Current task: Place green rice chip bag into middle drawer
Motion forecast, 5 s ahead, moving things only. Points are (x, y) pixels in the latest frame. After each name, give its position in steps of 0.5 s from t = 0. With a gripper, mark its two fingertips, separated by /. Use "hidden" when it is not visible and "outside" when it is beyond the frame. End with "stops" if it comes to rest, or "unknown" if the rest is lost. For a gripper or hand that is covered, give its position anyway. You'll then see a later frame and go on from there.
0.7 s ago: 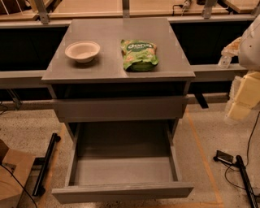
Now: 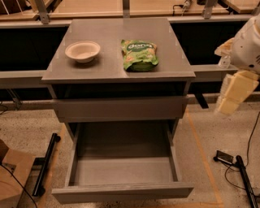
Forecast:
green rice chip bag: (139, 55) (139, 55) (139, 55) (139, 55) (139, 55) (140, 55) (141, 54) (143, 53) (141, 54) (137, 55) (133, 56)
robot gripper: (220, 115)/(216, 52) (212, 111)/(211, 51) (204, 107)/(206, 50) (168, 80)/(179, 30) (142, 67)/(160, 29) (128, 63)/(148, 36) (130, 61)/(145, 41) (133, 60)/(143, 46) (133, 57)/(139, 48) (132, 57)/(134, 50) (128, 62)/(131, 54)

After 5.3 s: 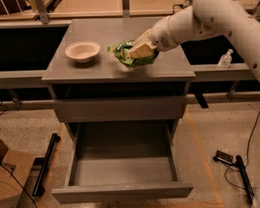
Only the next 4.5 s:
green rice chip bag: (134, 53) (134, 47) (130, 57) (128, 65) (122, 85) (113, 121) (108, 147) (112, 156) (120, 160) (123, 155)
robot gripper: (128, 55)/(132, 45) (134, 51)/(136, 37) (139, 61)/(136, 44) (135, 69)/(132, 53) (128, 88)/(126, 74) (121, 126)/(119, 113) (117, 153)/(115, 142) (118, 163)/(118, 152) (123, 166)/(124, 157) (127, 161)/(128, 152)

